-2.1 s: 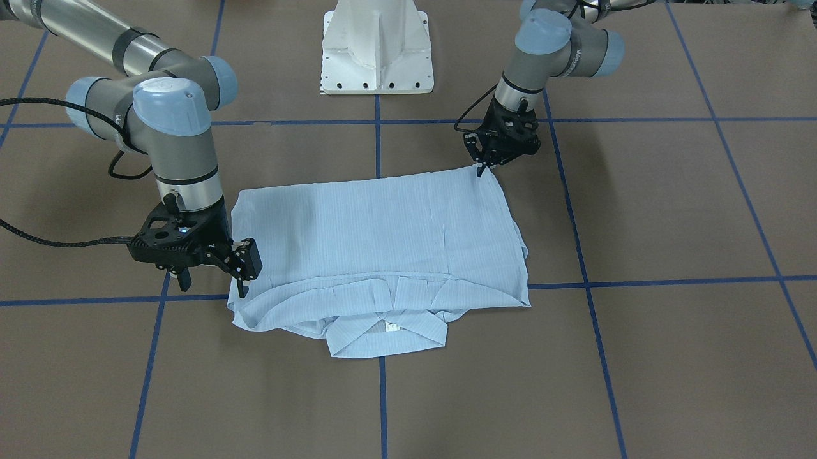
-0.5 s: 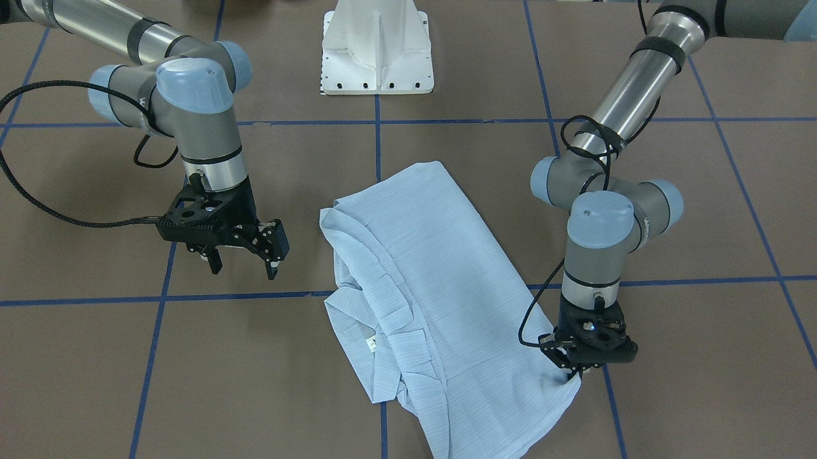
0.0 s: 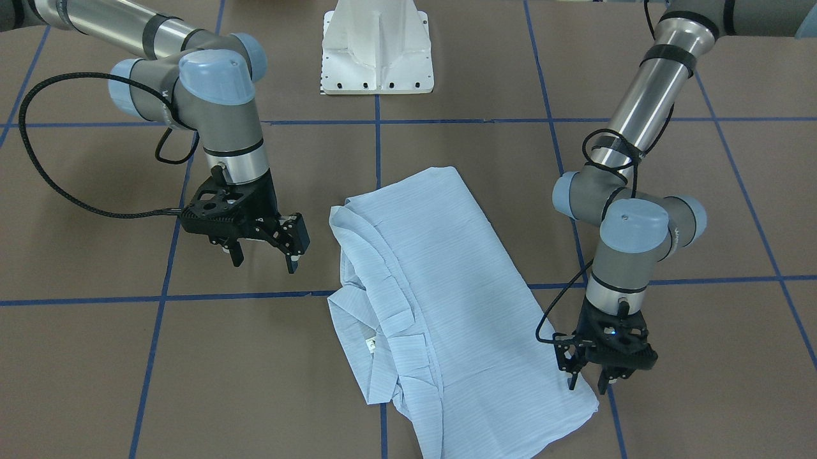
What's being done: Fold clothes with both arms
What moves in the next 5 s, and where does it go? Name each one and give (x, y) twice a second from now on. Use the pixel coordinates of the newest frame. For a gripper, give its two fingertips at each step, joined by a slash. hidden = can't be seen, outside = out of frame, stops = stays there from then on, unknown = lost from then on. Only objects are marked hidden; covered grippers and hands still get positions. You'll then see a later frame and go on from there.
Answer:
light blue shirt: (449, 324) (449, 324) (449, 324) (449, 324) (449, 324) (449, 323) (447, 322) (437, 319) (416, 313) (401, 309) (401, 309)
robot's left gripper: (595, 391)/(574, 388) (620, 371)/(569, 360) (622, 368)/(571, 358) (625, 365)/(574, 355) (624, 364)/(574, 354) (624, 364)/(574, 354) (622, 364)/(571, 353) (622, 359)/(571, 348) (620, 355)/(570, 343) stops
robot's right gripper: (292, 272)/(243, 265) (340, 298)/(299, 278) (355, 305)/(322, 282) (351, 306)/(323, 286) (351, 304)/(326, 285) (349, 300)/(332, 287) (343, 294)/(342, 293) (322, 271)/(321, 270) (304, 247)/(300, 245) (334, 254)/(297, 239) (376, 270)/(332, 253)

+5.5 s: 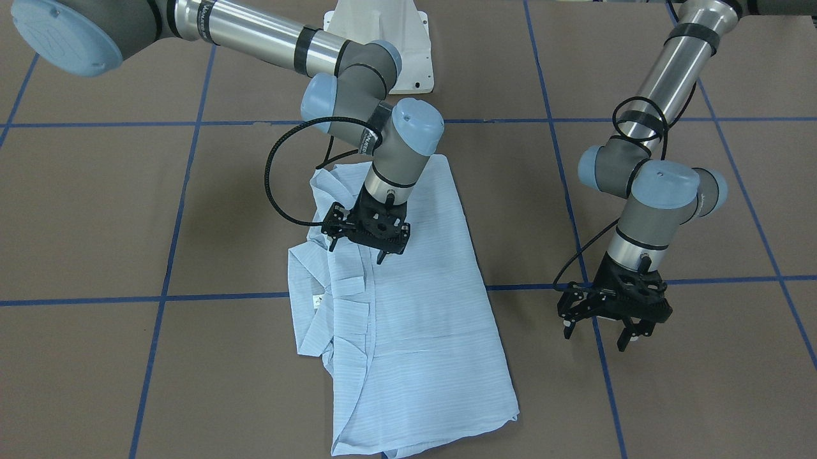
robot's left gripper: (617, 349)/(568, 337) (615, 346)/(566, 333) (614, 346)/(565, 333) (613, 345)/(564, 333) (613, 345)/(564, 333) (611, 345)/(562, 333) (607, 343)/(559, 330) (603, 338)/(555, 325) (608, 331)/(561, 318) (614, 325)/(567, 313) (614, 324)/(567, 312)
robot's right gripper: (377, 261)/(333, 250) (371, 250)/(328, 242) (370, 248)/(329, 240) (362, 245)/(321, 239) (352, 246)/(310, 241) (308, 254)/(264, 251) (222, 247)/(170, 245) (271, 239)/(217, 239) (368, 275)/(317, 270) (360, 276)/(314, 274) (339, 274)/(294, 274)

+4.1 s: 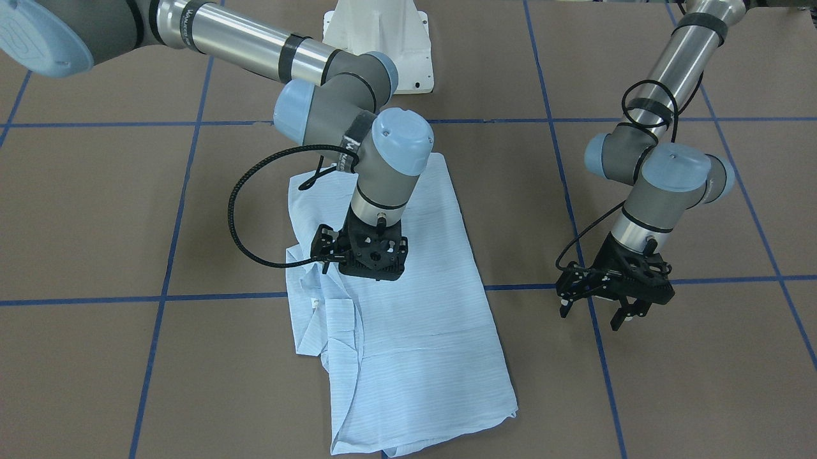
light blue shirt: (397, 305) (390, 306) (383, 307) (377, 309) (365, 309) (354, 309) stops
robot's left gripper: (610, 329)/(563, 316) (614, 324)/(567, 312) (614, 324)/(567, 312) (612, 324)/(566, 312) (611, 323)/(564, 311) (587, 306)/(541, 292) (503, 229)/(460, 215) (449, 167)/(408, 158) (433, 161)/(395, 157) (413, 169)/(390, 169) (407, 168)/(385, 168)
robot's right gripper: (374, 277)/(325, 271) (355, 275)/(309, 274) (335, 275)/(291, 275) (293, 287)/(247, 288) (223, 291)/(167, 294) (223, 259)/(163, 263) (210, 211)/(153, 218) (182, 200)/(132, 209) stops

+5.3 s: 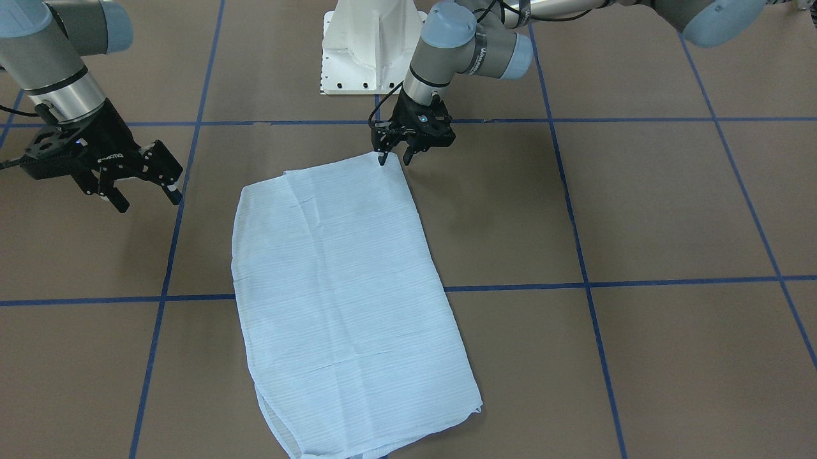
robot's left gripper: (404, 164)/(381, 164) (402, 164)/(379, 163) (399, 162)/(378, 162) (396, 163)/(380, 162) (397, 163)/(381, 162) (396, 163)/(382, 162) (393, 163)/(389, 163) (387, 160)/(387, 160) (388, 164)/(387, 164) (383, 159)/(383, 159) (383, 157)/(382, 157)
robot's right gripper: (178, 203)/(129, 210) (179, 204)/(130, 211) (179, 204)/(130, 211) (179, 204)/(130, 211) (179, 205)/(130, 212) (179, 204)/(130, 212) (180, 204)/(132, 210) (197, 201)/(159, 196) (239, 193)/(210, 180) (292, 178)/(267, 162) (297, 178)/(275, 164)

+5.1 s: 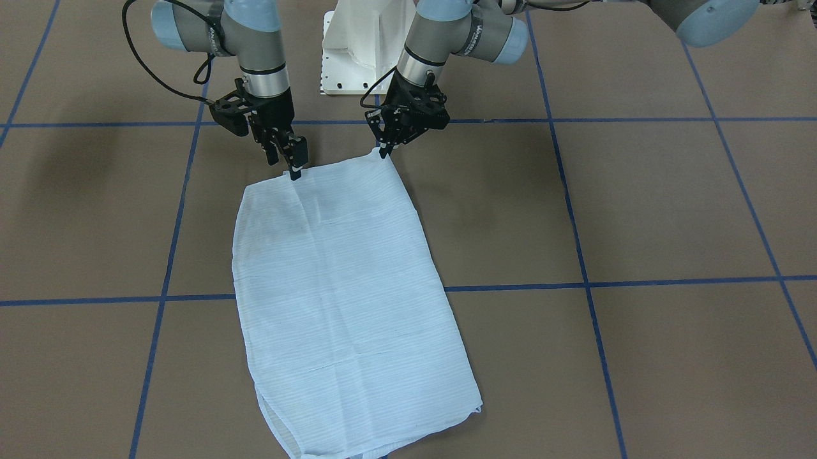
light blue shirt: (347, 309) (347, 308) (347, 308) (347, 307) (348, 304) (348, 287) (346, 242) (344, 198) (344, 201) (345, 210) (345, 227)
robot's left gripper: (383, 157)/(383, 157) (383, 157)/(383, 157) (385, 156)/(384, 156) (388, 156)/(388, 156) (389, 156)/(388, 156) (389, 130)/(389, 130) (395, 77)/(394, 76) (403, 59)/(402, 59) (406, 77)/(406, 77) (410, 97)/(410, 97) (411, 161)/(411, 161)
robot's right gripper: (296, 179)/(275, 165) (297, 184)/(277, 170) (301, 188)/(281, 175) (298, 188)/(290, 182) (293, 187)/(292, 187) (296, 151)/(295, 151) (294, 87)/(293, 86) (293, 70)/(292, 70) (292, 83)/(291, 82) (302, 120)/(302, 120) (306, 170)/(305, 169)

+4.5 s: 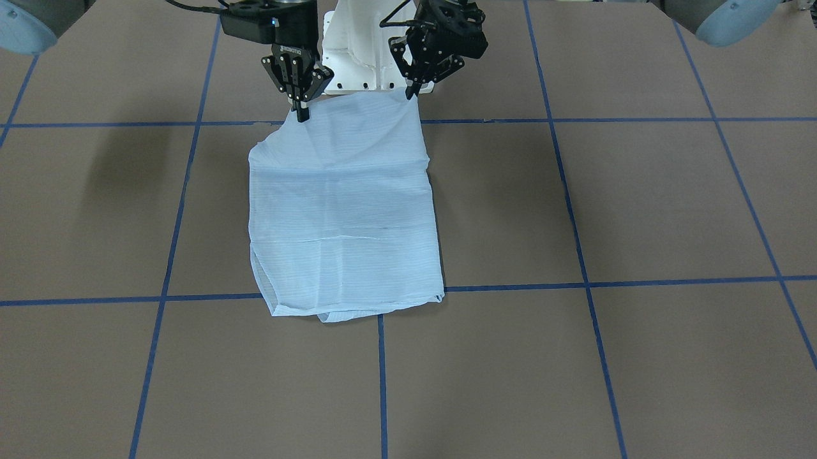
light blue shirt: (345, 210) (345, 228) (345, 244) (346, 250) (347, 257) (347, 260) stops
robot's left gripper: (410, 99)/(410, 99) (411, 164)/(411, 164) (411, 238)/(411, 238) (425, 280)/(424, 280) (431, 294)/(429, 294) (478, 286)/(440, 279) (553, 244)/(501, 226) (660, 194)/(602, 172) (788, 174)/(723, 157) outside/(794, 161) outside
robot's right gripper: (303, 122)/(302, 122) (305, 171)/(305, 171) (317, 227)/(316, 226) (318, 278)/(317, 278) (321, 293)/(317, 291) (322, 302)/(286, 286) (240, 292)/(183, 276) outside outside outside outside

